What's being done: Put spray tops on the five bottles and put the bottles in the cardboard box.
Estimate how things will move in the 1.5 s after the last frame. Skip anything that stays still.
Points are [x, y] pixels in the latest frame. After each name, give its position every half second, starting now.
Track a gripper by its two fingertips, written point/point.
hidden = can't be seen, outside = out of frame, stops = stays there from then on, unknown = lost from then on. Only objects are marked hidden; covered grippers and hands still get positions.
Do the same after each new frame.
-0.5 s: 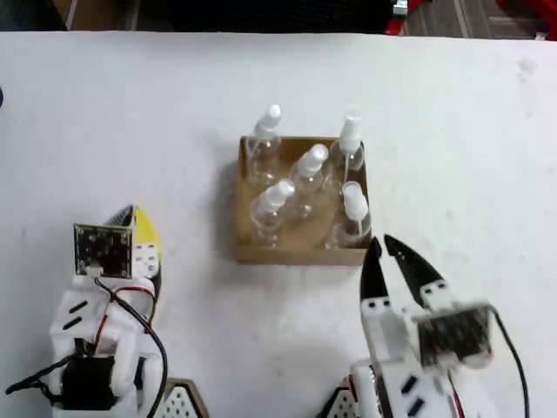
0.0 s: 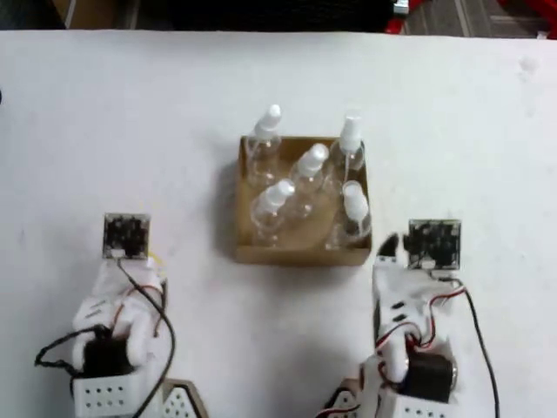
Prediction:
left gripper: [142, 247]/[138, 247] [144, 274]/[140, 274] [146, 280]/[142, 280] [146, 280]/[142, 280]
right gripper: [405, 234]/[396, 233] [394, 275]/[386, 273] [394, 291]/[386, 289] [394, 291]/[386, 289]

